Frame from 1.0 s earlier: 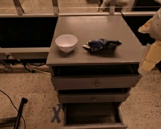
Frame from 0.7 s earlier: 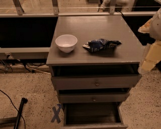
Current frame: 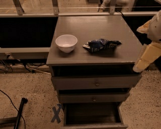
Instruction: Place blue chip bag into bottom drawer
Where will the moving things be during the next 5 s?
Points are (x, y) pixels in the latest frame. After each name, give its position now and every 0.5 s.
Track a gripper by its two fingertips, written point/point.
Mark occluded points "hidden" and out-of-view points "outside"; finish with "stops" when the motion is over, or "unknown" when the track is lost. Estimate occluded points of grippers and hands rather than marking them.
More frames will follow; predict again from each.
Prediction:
blue chip bag: (101, 45) (101, 45) (101, 45) (102, 46) (103, 47) (106, 53) (113, 67) (116, 82) (112, 100) (112, 95) (112, 94)
robot gripper: (137, 30)/(136, 70) (128, 28)/(126, 64) (120, 25)/(118, 58) (118, 29)/(116, 52) (117, 34)/(115, 45) (118, 41)/(117, 46) (127, 54)/(126, 59) (131, 71)/(130, 76) (124, 95)/(123, 99) (124, 92)/(123, 95) (124, 91)/(122, 94)

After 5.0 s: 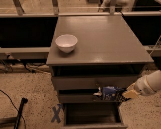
blue chip bag: (112, 94) (113, 100) (116, 107) (115, 107) (115, 108) (115, 108) (114, 110) (111, 111) (109, 112) (108, 113) (108, 115)
robot gripper: (124, 91)/(122, 94) (125, 101)/(123, 104) (126, 110)/(124, 113) (125, 110)/(123, 113) (124, 110)/(123, 112) (123, 111)/(122, 113) (122, 112)/(121, 114) (119, 113)/(118, 115) (117, 113)/(116, 115) (116, 113)/(115, 116) (115, 113)/(114, 116)

